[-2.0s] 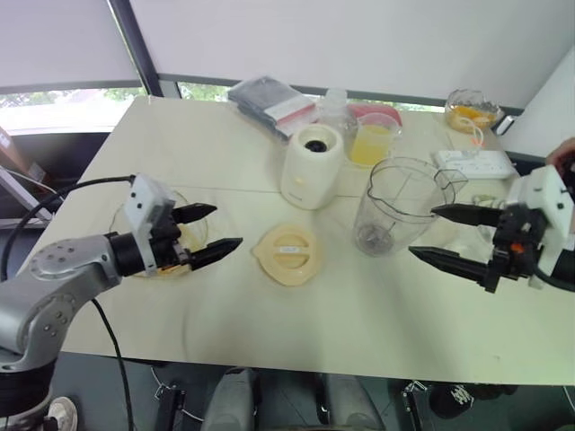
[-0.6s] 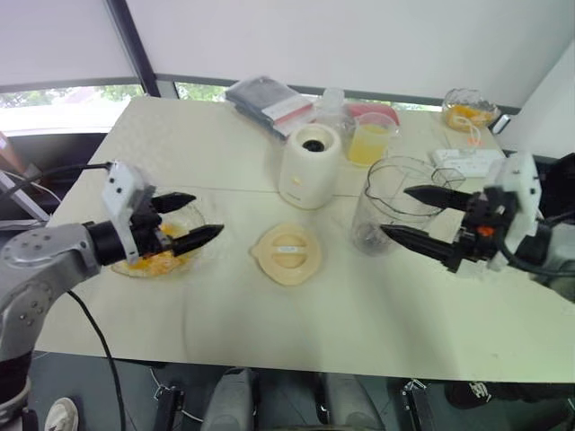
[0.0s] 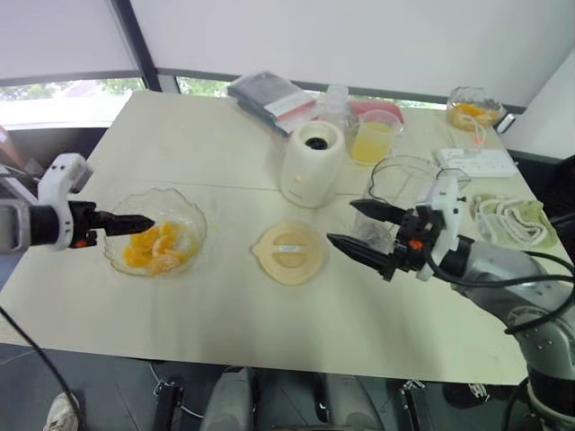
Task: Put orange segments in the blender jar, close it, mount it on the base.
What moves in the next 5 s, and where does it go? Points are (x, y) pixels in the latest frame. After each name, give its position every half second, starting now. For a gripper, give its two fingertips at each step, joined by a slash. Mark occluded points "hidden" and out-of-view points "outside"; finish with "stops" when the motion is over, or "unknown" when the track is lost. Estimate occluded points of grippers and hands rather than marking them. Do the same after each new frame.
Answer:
orange segment: (165, 239) (165, 239) (165, 239) (167, 237) (176, 236) (181, 235) (183, 234) (183, 232) (183, 231) (187, 229) (185, 207)
left gripper: (149, 221)/(155, 223) (160, 225)/(166, 231) (171, 230)/(177, 239) (171, 246)/(179, 255) (174, 236)/(182, 245) (179, 233)/(187, 241) (182, 231)/(188, 238) (182, 228)/(188, 234) (182, 225)/(187, 231) (188, 225)/(190, 229) (183, 203)/(186, 207)
right gripper: (349, 203)/(326, 235) (340, 211)/(315, 244) (332, 218)/(304, 252) (331, 218)/(306, 254) (332, 216)/(307, 251) (332, 214)/(307, 249) (331, 213)/(307, 250) (330, 214)/(307, 251) (330, 215)/(307, 252) stops

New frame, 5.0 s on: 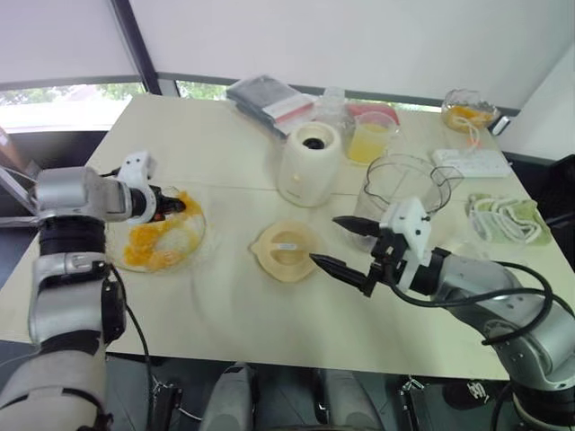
orange segment: (185, 207) (232, 135) (322, 76) (412, 127) (411, 189) (378, 238) stops
left gripper: (183, 203)/(186, 207) (229, 132)/(231, 137) (319, 76)/(320, 82) (409, 122)/(409, 127) (413, 168)/(420, 179) (394, 154)/(415, 185) (358, 143)/(374, 170) (340, 180)/(351, 211) (322, 217)/(327, 252) (314, 229)/(319, 266) (311, 228)/(316, 264)
right gripper: (332, 219)/(309, 255) (347, 220)/(321, 251) (362, 224)/(332, 251) (394, 239)/(356, 259) (410, 250)/(367, 266) (427, 258)/(383, 271) (485, 276)/(436, 272) (508, 275)/(463, 269) (532, 275)/(490, 266) (534, 272)/(496, 263) (531, 272)/(496, 264)

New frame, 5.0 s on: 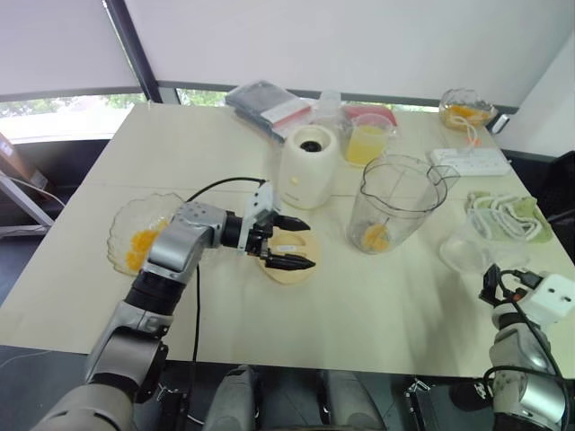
clear plastic measuring cup: (485, 244) (485, 244) (485, 244) (494, 249) (501, 249) (507, 251) (506, 251) (506, 251) (506, 251) (506, 251) (499, 245)
left gripper: (311, 228)/(316, 264) (312, 232)/(315, 269) (310, 230)/(315, 268) (308, 231)/(314, 268) (311, 229)/(316, 266) (312, 217)/(321, 253) (311, 220)/(320, 254) (312, 223)/(321, 258) (305, 227)/(315, 262) stops
right gripper: (531, 272)/(495, 264) (535, 268)/(507, 260) (530, 259)/(518, 255) (533, 253)/(526, 251) (548, 242)/(540, 240) (568, 224)/(556, 222) (573, 241)/(573, 237) (573, 261)/(567, 256) (567, 271)/(543, 267) (548, 271)/(522, 268) (529, 269)/(504, 266)

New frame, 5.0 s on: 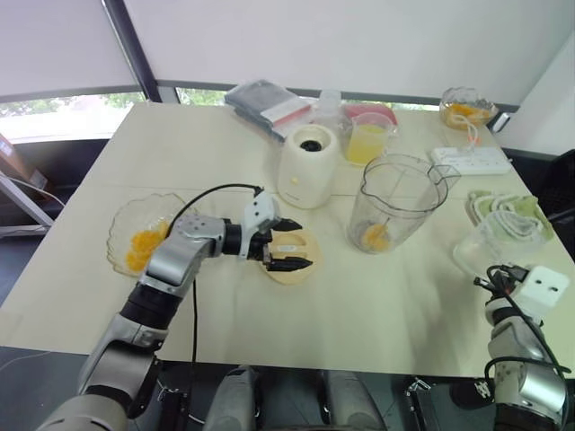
clear plastic measuring cup: (499, 245) (493, 239) (488, 236) (483, 233) (483, 233) (483, 233) (483, 233) (483, 233) (483, 233) (483, 233) (493, 235)
right gripper: (528, 268)/(503, 266) (518, 262)/(494, 260) (500, 256)/(473, 254) (482, 250)/(451, 248) (524, 269)/(490, 261) (531, 261)/(494, 250) (536, 267)/(503, 259) (535, 257)/(509, 252) (523, 251)/(509, 248) (521, 250)/(515, 247) (531, 245)/(525, 242)

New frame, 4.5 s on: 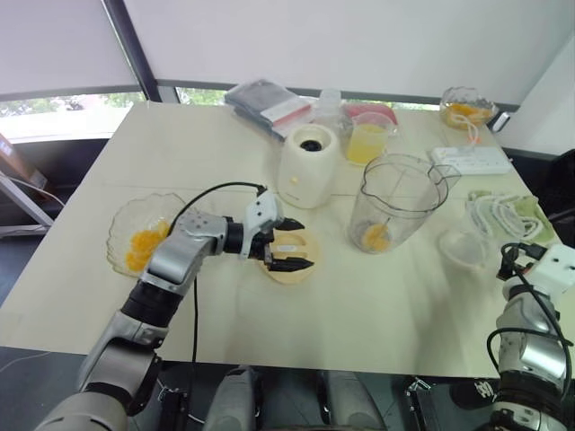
clear plastic measuring cup: (483, 233) (493, 235) (503, 237) (542, 172) (521, 145) (501, 144) (491, 144) (488, 147) (485, 153) (488, 162) (512, 177)
left gripper: (305, 228)/(314, 263) (306, 228)/(315, 263) (306, 227)/(315, 262) (314, 222)/(323, 257) (322, 211)/(332, 247) (323, 188)/(339, 221) stops
right gripper: (521, 250)/(515, 247) (531, 245)/(525, 242) (541, 240)/(535, 238) (573, 184)/(573, 182) (571, 147)/(566, 151) (547, 133)/(544, 138) (534, 126)/(530, 132) (526, 121)/(522, 127) (518, 125)/(515, 131) (529, 146)/(525, 151) (562, 188)/(558, 190)

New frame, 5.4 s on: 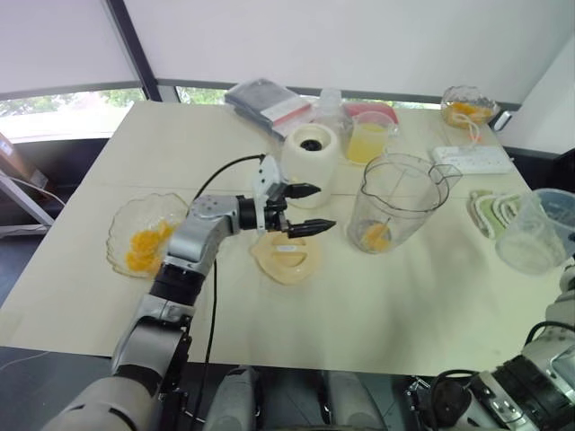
clear plastic measuring cup: (539, 232) (527, 243) (515, 254) (511, 256) (510, 260) (510, 262) (510, 262) (511, 263) (517, 267) (522, 271) (525, 272)
left gripper: (322, 189)/(336, 223) (317, 192)/(332, 225) (312, 194)/(327, 228) (314, 195)/(330, 230) (317, 197)/(332, 232) (317, 200)/(333, 234) (311, 200)/(323, 234) (292, 195)/(298, 230) (293, 212)/(295, 243) (293, 228)/(292, 256) (295, 233)/(292, 260)
right gripper: (573, 249)/(573, 249) (564, 258)/(560, 258) (552, 268)/(546, 267) (559, 271)/(543, 267) (571, 278)/(545, 272) (573, 288)/(544, 280) (541, 291)/(497, 286) (448, 255)/(401, 271) (426, 251)/(382, 269) (405, 246)/(363, 267) (396, 244)/(356, 266)

